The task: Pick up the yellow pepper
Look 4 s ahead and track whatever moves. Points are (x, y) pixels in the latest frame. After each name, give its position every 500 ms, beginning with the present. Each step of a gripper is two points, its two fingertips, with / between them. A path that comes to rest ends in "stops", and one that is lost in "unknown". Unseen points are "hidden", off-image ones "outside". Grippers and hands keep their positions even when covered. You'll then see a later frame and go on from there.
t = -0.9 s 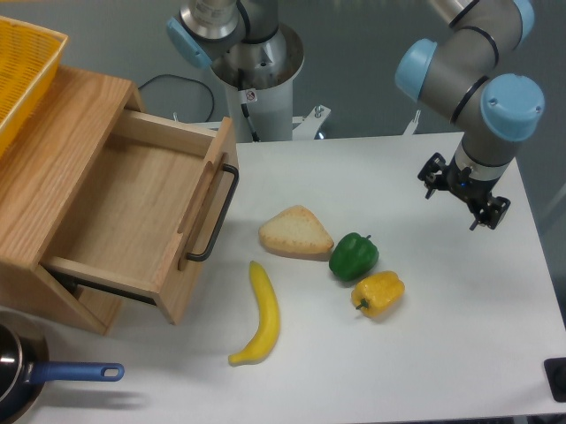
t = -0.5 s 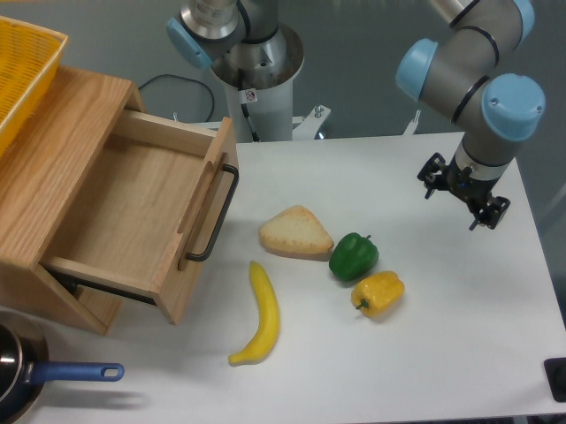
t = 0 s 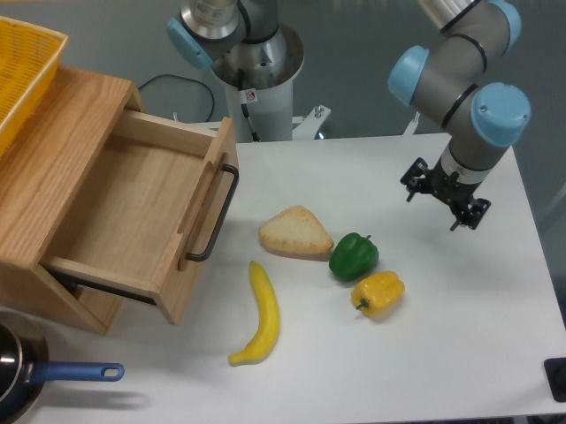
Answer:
yellow bell pepper: (378, 294) (378, 294) (378, 294) (378, 294) (378, 294) (379, 293) (395, 282) (411, 271) (421, 264)
gripper: (452, 226)/(412, 199) (443, 224)/(397, 210) (434, 271)/(390, 249) (431, 283)/(391, 254) (414, 297)/(375, 267) (409, 303)/(372, 273) (396, 298)/(377, 283) (402, 288)/(394, 282) (447, 251)/(439, 246)

